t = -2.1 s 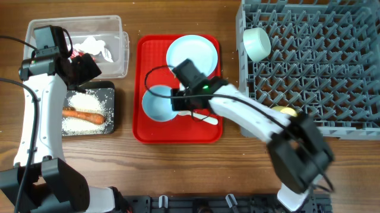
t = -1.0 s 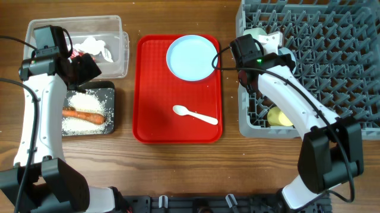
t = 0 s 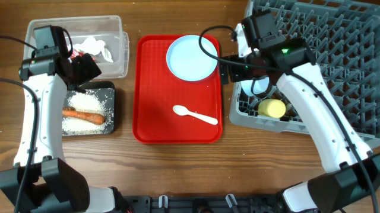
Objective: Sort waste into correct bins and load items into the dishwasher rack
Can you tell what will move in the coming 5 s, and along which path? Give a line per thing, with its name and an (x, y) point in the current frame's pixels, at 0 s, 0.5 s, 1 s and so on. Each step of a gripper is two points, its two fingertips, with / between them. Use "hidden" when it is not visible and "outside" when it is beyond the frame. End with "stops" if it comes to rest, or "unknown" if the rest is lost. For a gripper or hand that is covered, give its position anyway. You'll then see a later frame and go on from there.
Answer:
light blue bowl: (255, 81) (259, 86) (262, 90) stops
light blue plate: (192, 57) (192, 57) (192, 57) (186, 70) (224, 41) hidden (295, 62) stops
white plastic spoon: (195, 115) (195, 115) (195, 115) (195, 115) (195, 115) (195, 115) (195, 115) (195, 115) (195, 115) (198, 117) (247, 118)
yellow cup: (272, 108) hidden hidden (287, 118) stops
robot's right gripper: (218, 72)/(248, 67) (229, 114)/(243, 112) (201, 68)/(211, 71) (209, 80)/(209, 80) (263, 44)/(263, 44) (330, 43)/(331, 43) (281, 52)/(315, 45) (181, 106)/(200, 90) (188, 116)/(192, 109) (193, 113)/(194, 111) (341, 67)/(343, 69)

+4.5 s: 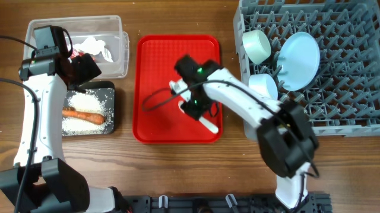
white plastic spoon: (198, 117) (247, 118) (295, 120) (324, 121) stops
robot's left gripper: (64, 86)/(92, 71) (64, 86)/(92, 71) (64, 86)/(92, 71) (64, 86)/(92, 71) (64, 86)/(92, 70) (64, 86)/(92, 71) (64, 86)/(92, 71) (62, 86)/(91, 71) (78, 84)/(110, 76) (99, 109)/(130, 110) (97, 113)/(129, 112)
robot's right gripper: (193, 113)/(194, 111) (341, 67)/(343, 69) (333, 110)/(336, 119) (293, 67)/(305, 83) (264, 126)/(297, 108) (274, 104)/(310, 100) (266, 110)/(296, 107) stops

